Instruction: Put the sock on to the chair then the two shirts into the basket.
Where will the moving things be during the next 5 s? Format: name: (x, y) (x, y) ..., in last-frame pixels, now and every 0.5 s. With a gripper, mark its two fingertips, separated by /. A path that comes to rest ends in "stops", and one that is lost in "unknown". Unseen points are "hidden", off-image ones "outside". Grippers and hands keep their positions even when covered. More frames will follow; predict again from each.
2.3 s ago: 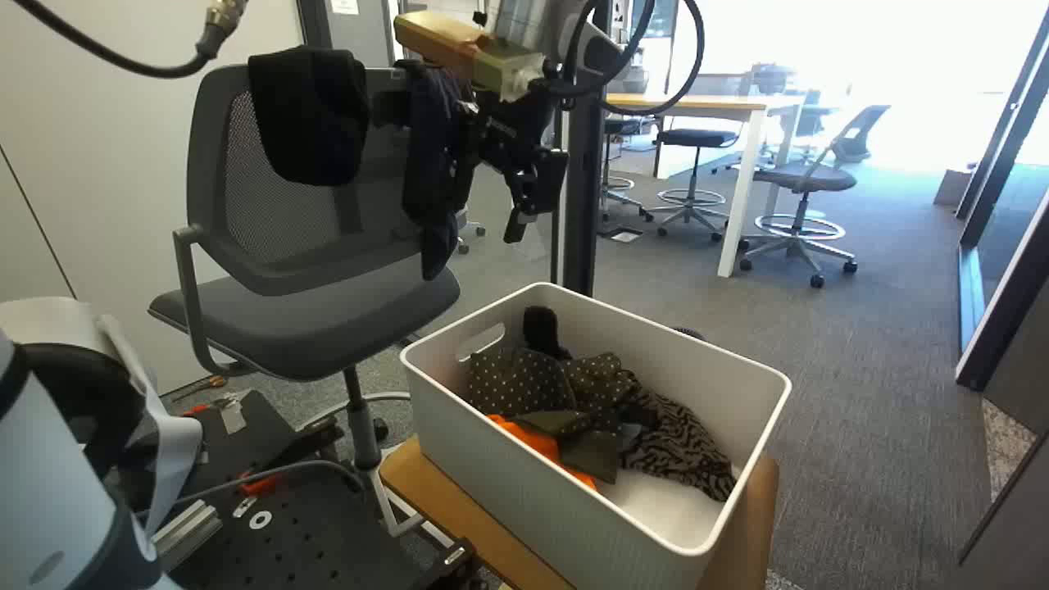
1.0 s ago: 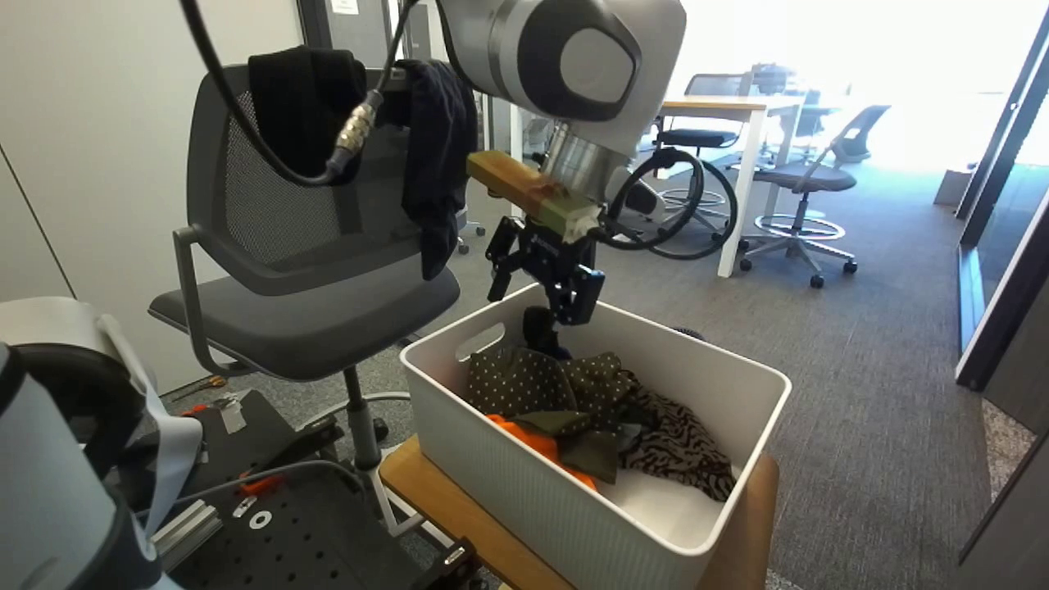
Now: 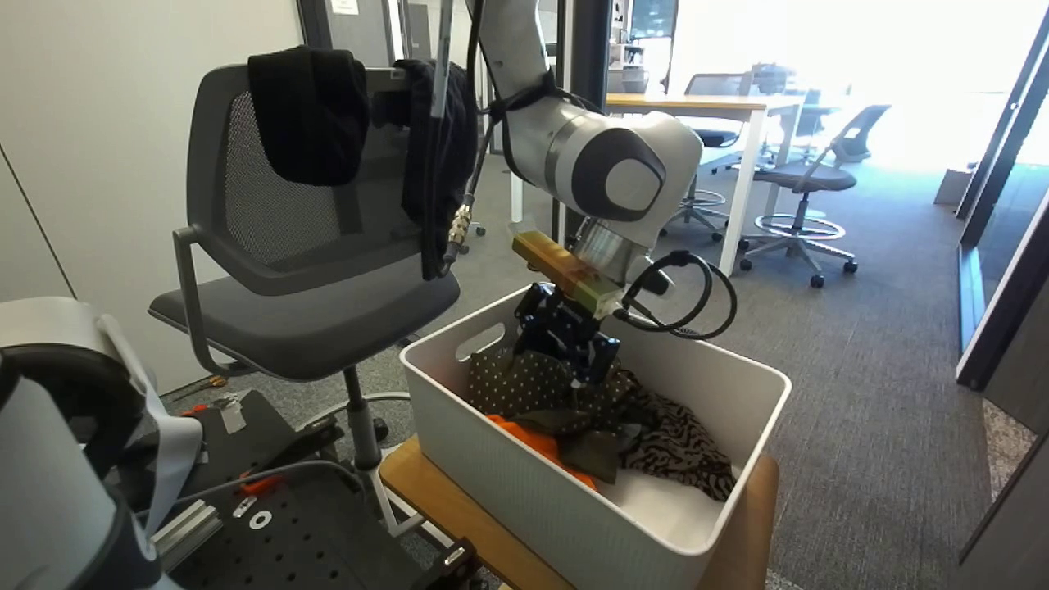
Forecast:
olive polka-dot sock: (518, 385) (520, 385) (523, 385) (529, 374) (529, 309) (504, 162) (410, 50) (370, 24) (339, 11) (342, 5) (376, 15)
gripper: (560, 396)/(520, 355) (552, 401)/(525, 373) (538, 391)/(535, 388) (542, 357)/(539, 353) (539, 256)/(536, 253) (499, 102)/(494, 100) outside outside outside outside outside

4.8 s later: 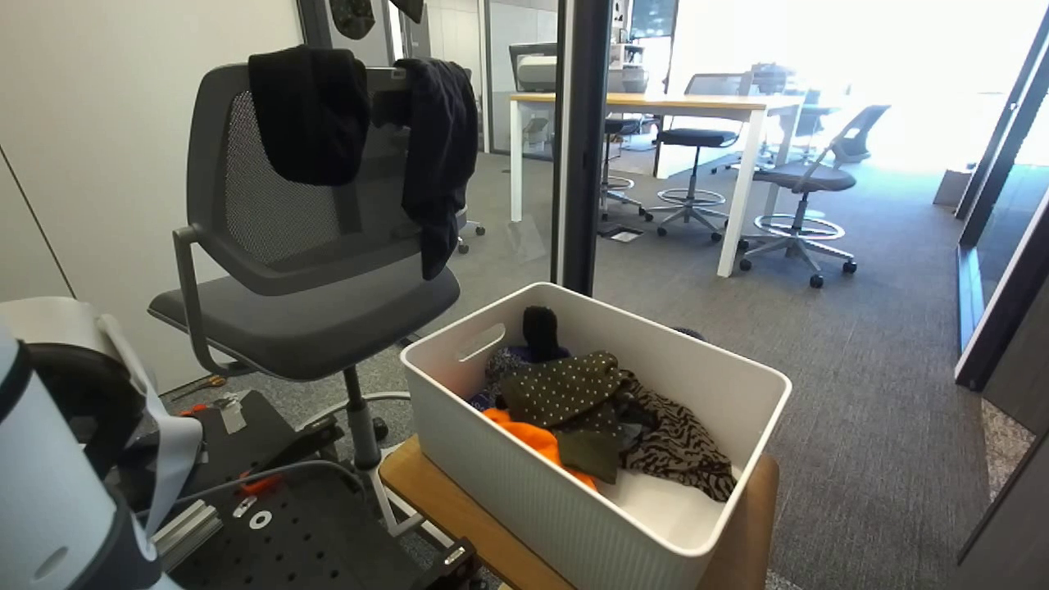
olive polka-dot sock: (367, 7) (389, 28) (389, 49) (375, 75) (382, 90) (380, 94) stops
gripper: outside outside outside (362, 30)/(363, 29) (371, 55)/(372, 54) (365, 64)/(371, 55) outside (393, 1)/outside (425, 55)/(383, 49) (437, 37)/(402, 30) (460, 57)/(444, 49)

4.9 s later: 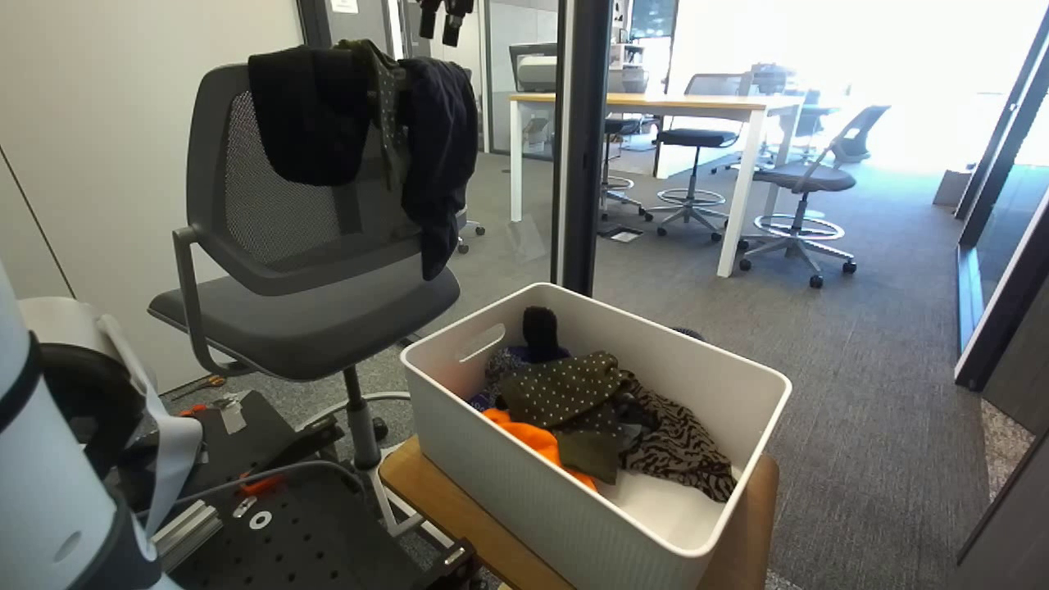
olive polka-dot sock: (379, 102) (379, 102) (379, 102) (375, 102) (365, 103) (353, 105) stops
dark navy shirt: (438, 152) (438, 152) (438, 152) (431, 152) (423, 154) (419, 153) (421, 144) (453, 93) (490, 57) (561, 116) (617, 243)
black shirt: (310, 113) (310, 113) (310, 113) (306, 113) (293, 113) (276, 114) (263, 115) stops
gripper: (448, 45)/(427, 37) (488, 75)/(484, 67) (481, 98)/(486, 98) (444, 110)/(447, 108) (437, 117)/(436, 110) (422, 121)/(422, 117) (423, 103)/(423, 101) (447, 13)/(447, 11) outside (563, 14)/(563, 11) (626, 173)/(626, 169)

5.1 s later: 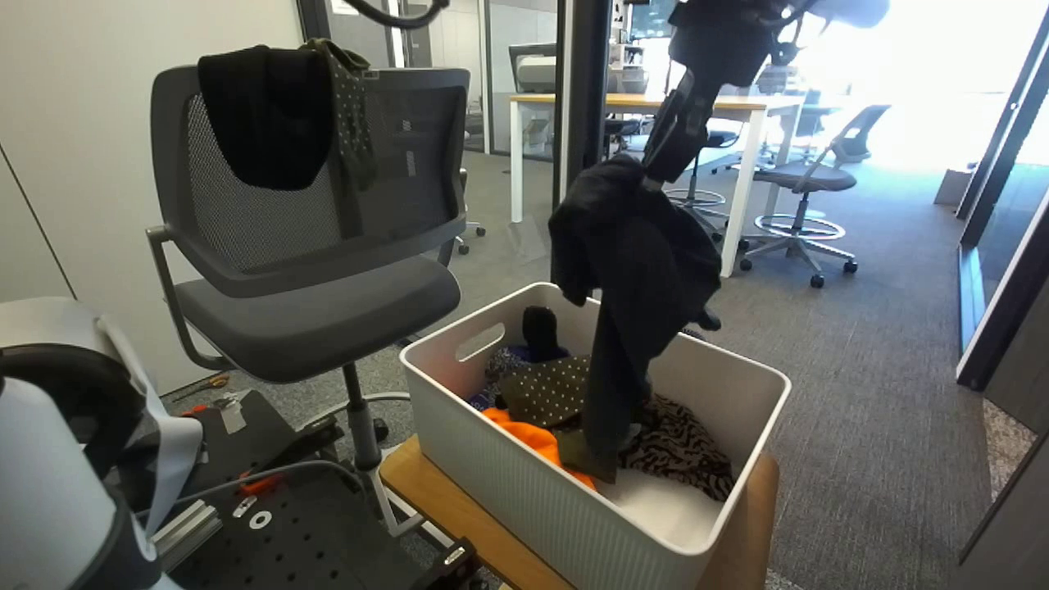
dark navy shirt: (631, 282) (619, 406) (610, 456) stops
gripper: (635, 208)/(635, 205) (638, 297)/(638, 289) (579, 271)/(587, 244) (453, 176)/(481, 152) (320, 168)/(360, 146) (248, 162)/(299, 143) (243, 153)/(301, 136) (266, 150)/(324, 135) (250, 150)/(309, 134) (242, 144)/(300, 126) (239, 140)/(283, 124)

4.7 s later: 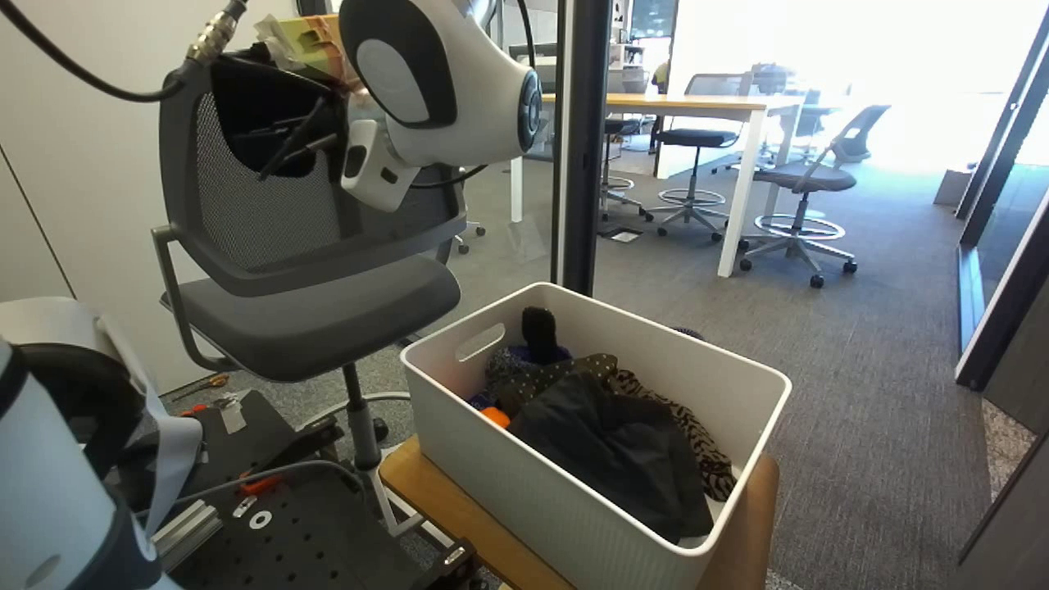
olive polka-dot sock: (352, 107) (344, 109) (335, 111) (357, 109) (388, 123) (404, 135) (414, 145) (423, 154) stops
black shirt: (275, 110) (264, 111) (252, 111) (297, 95) (368, 52) (438, 115) (507, 218) (571, 316) (563, 339) (541, 358) (521, 374)
gripper: (238, 143)/(296, 124) (242, 137)/(276, 125) (259, 131)/(262, 130) (322, 93)/(326, 90) (403, 14)/(406, 11) outside (570, 88)/(572, 84) (587, 238)/(590, 235) (583, 286)/(589, 277) (576, 282)/(578, 244) (525, 191)/(498, 157)

